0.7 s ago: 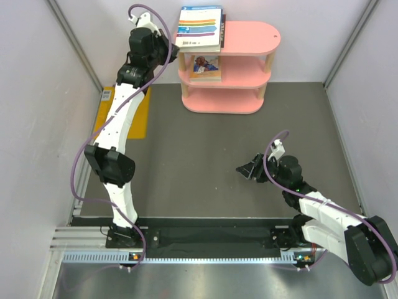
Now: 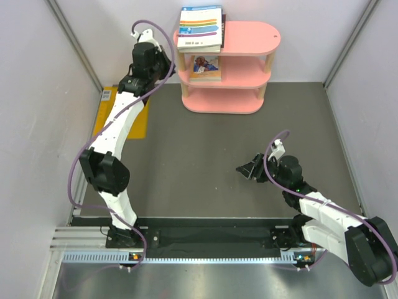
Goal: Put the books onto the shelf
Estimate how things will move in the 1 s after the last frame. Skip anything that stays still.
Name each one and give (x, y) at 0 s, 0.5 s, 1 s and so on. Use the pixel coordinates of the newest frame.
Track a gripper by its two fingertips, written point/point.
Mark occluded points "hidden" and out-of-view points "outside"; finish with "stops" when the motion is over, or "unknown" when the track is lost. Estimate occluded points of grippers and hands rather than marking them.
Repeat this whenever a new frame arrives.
robot's left gripper: (174, 65)/(174, 65) (160, 111)/(170, 108) (160, 163)/(178, 158)

